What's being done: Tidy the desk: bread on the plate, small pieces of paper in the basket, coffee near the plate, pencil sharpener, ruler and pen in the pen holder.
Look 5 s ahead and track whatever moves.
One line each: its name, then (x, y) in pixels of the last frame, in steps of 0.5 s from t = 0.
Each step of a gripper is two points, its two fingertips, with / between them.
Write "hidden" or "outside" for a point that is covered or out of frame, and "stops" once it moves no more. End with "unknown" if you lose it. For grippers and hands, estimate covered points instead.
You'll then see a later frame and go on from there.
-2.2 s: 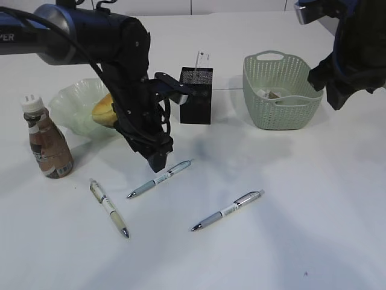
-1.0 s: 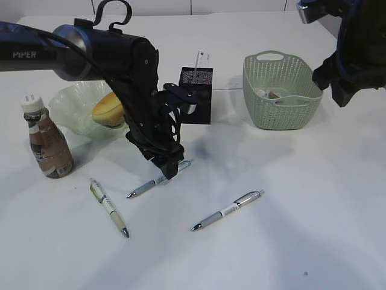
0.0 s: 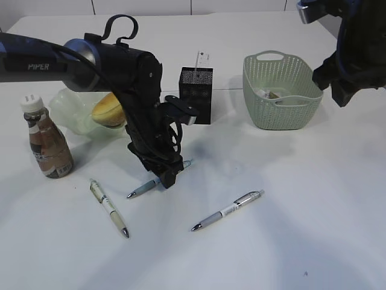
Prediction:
light blue pen: (160, 179) (160, 179) (160, 179) (162, 172) (171, 142) (181, 120) (193, 81) (204, 27) (210, 2) (209, 13) (209, 32)
robot's left gripper: (158, 170)/(173, 184) (158, 174)/(173, 187) (161, 179)/(166, 185) (161, 182)/(163, 185) (168, 151)/(170, 153) (180, 117)/(182, 119) (193, 96)/(196, 97) (209, 15)/(213, 16) outside outside (220, 27)/(224, 28)
robot's right gripper: (341, 101)/(371, 85) (341, 101)/(371, 85) (342, 101)/(372, 84) (343, 99)/(374, 83) (344, 99)/(374, 82) (344, 99)/(374, 82) (344, 99)/(374, 82) (344, 99)/(374, 82) (337, 94)/(367, 77) (330, 87)/(360, 71) (329, 86)/(359, 70)

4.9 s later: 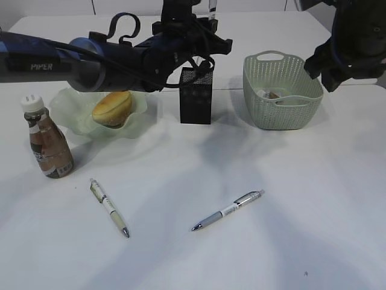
light blue pen: (210, 31) (206, 37) (203, 43) (193, 45) (191, 52) (192, 59) (192, 89) (192, 92) (192, 92) (192, 92) hidden
robot's left gripper: (221, 22)/(225, 23) (214, 40)/(218, 40) (212, 45)/(216, 46) (200, 48)/(204, 48) (201, 60)/(204, 60) (201, 61)/(204, 62) (198, 66)/(208, 68) (197, 65)/(209, 67) (195, 47)/(208, 52) (213, 27)/(226, 37) (218, 66)/(232, 76)
robot's right gripper: (329, 86)/(359, 70) (329, 86)/(358, 70) (329, 86)/(358, 70) (329, 86)/(358, 70) (329, 86)/(358, 70) (328, 86)/(358, 70) (328, 86)/(358, 70) (328, 86)/(358, 70) (328, 86)/(358, 70) (330, 87)/(360, 71) (335, 92)/(365, 76)

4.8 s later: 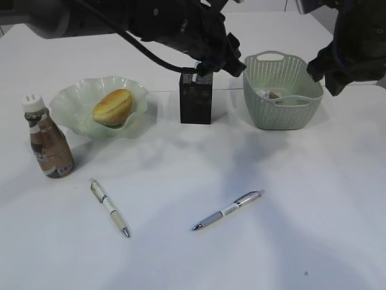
robot's left gripper: (227, 46)/(240, 56) (209, 82)/(222, 91) (218, 105)/(232, 116) (235, 126)/(249, 138) (225, 136)/(239, 149) (215, 152)/(228, 166) (223, 189)/(237, 205) (237, 196)/(253, 213) (237, 203)/(251, 219) (231, 196)/(244, 210) (231, 201)/(244, 214)
robot's right gripper: (333, 90)/(363, 74) (341, 85)/(372, 69) (385, 74)/outside outside outside outside outside outside stops

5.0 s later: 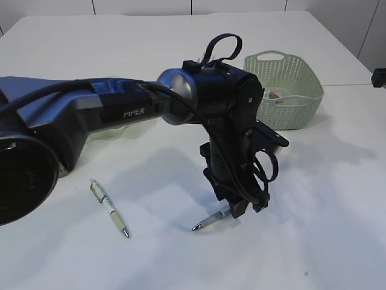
grey and white pen: (228, 210) (228, 210) (227, 211) (231, 209) (236, 193) (246, 132) (256, 70) (258, 54) (254, 59) (218, 34) (193, 17)
robot's left gripper: (231, 201)/(244, 214) (231, 205)/(242, 218) (234, 212)/(236, 215) (236, 210)/(238, 212) (247, 191)/(249, 193) (251, 144)/(254, 146) (253, 56)/(257, 58) (263, 55)/(267, 56) (259, 62)/(262, 64) (224, 31)/(227, 32) (203, 25)/(206, 25)

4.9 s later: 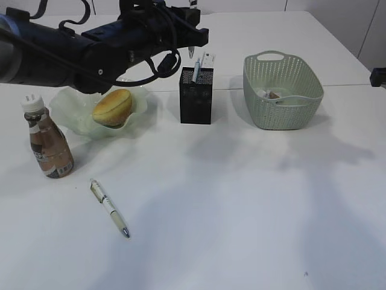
grey and white pen: (193, 13) (194, 32) (194, 38) (191, 36) (194, 43) (194, 52) (189, 55) (188, 56) (190, 61) (191, 75) (192, 91)
robot's left gripper: (202, 16)/(205, 17) (205, 34)/(208, 35) (204, 37)/(207, 38) (201, 35)/(204, 36) (204, 35)/(207, 35) (205, 58)/(208, 58) (196, 54)/(199, 54) (197, 54)/(200, 54) (199, 63)/(202, 63) (196, 64)/(205, 65) (194, 58)/(207, 60)
robot's right gripper: outside outside outside (384, 110)/outside (383, 107)/outside stops

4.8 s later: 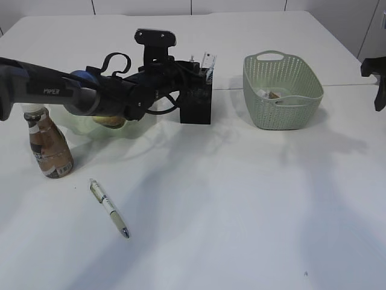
robot's left gripper: (194, 65)/(207, 67) (191, 47)/(205, 50) (164, 27)/(176, 29) outside outside outside outside outside outside outside outside
robot's right gripper: (380, 107)/outside (380, 108)/outside (377, 121)/outside (345, 119)/(366, 119) (278, 132)/(297, 129) (225, 120)/(245, 117) (190, 131)/(210, 127) (163, 161)/(183, 155) (140, 165)/(161, 158) (143, 179)/(163, 172) (140, 183)/(159, 175)

